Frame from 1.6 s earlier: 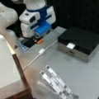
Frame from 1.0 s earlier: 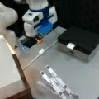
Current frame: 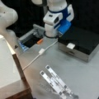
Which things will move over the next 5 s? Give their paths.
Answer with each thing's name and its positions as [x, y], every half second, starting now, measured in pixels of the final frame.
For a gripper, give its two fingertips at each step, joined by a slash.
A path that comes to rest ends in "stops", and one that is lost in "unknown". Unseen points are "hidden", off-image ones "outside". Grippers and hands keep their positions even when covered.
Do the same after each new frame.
gripper: [58, 38]/[66, 30] [63, 40]/[71, 32] [65, 41]/[73, 31] [65, 46]/[71, 35] [64, 47]/[70, 36] [65, 52]/[70, 40] [65, 50]/[70, 39] [67, 49]/[72, 38] [69, 50]/[73, 39] [69, 51]/[73, 40] [70, 49]/[73, 42]

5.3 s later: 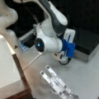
black jewelry box lid with white tab: [81, 38] [81, 38] [81, 37] [81, 34] [82, 30] [83, 28] [84, 25] [85, 23] [86, 22] [87, 21] [88, 20]
gripper: [72, 47]/[73, 44] [74, 45]/[74, 44] [74, 44]/[74, 43] [74, 40]/[75, 38] [76, 33]/[77, 31] [79, 25]/[79, 24] [81, 19]/[81, 18] [82, 15]/[83, 14] [84, 12]/[84, 11] [86, 10]/[86, 9] [89, 12]/[91, 3]

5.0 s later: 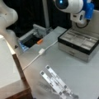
black jewelry box lid with white tab: [88, 20] [88, 20] [89, 19] [89, 19] stops
gripper: [89, 12]/[91, 3] [90, 14]/[95, 0] [90, 14]/[95, 1] [92, 14]/[96, 1] [89, 13]/outside [81, 16]/[86, 3] [72, 18]/[79, 5] [62, 24]/[70, 13] [57, 27]/[65, 18] [53, 28]/[61, 21] [50, 32]/[58, 26]

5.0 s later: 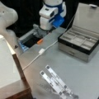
gripper: [50, 32]/[58, 26] [46, 32]/[54, 25] [42, 31]/[50, 25] [37, 30]/[45, 25] [35, 29]/[43, 24] [35, 29]/[41, 25] [36, 29]/[37, 28] [34, 32]/[35, 32] [35, 33]/[35, 33] [38, 35]/[38, 35] [40, 38]/[40, 38]

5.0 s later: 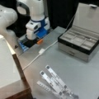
gripper: [40, 38]/[40, 38] [41, 42]/[41, 42] [41, 44]/[41, 44] [42, 46]/[42, 46] [42, 48]/[43, 48] [44, 49]/[44, 49] [45, 49]/[45, 49] [42, 47]/[42, 47] [42, 44]/[42, 44] [39, 40]/[39, 40] [36, 39]/[40, 36]

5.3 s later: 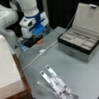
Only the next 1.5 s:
gripper: [35, 39]/[42, 33] [41, 39]/[50, 31] [48, 39]/[56, 31] [52, 42]/[61, 33]

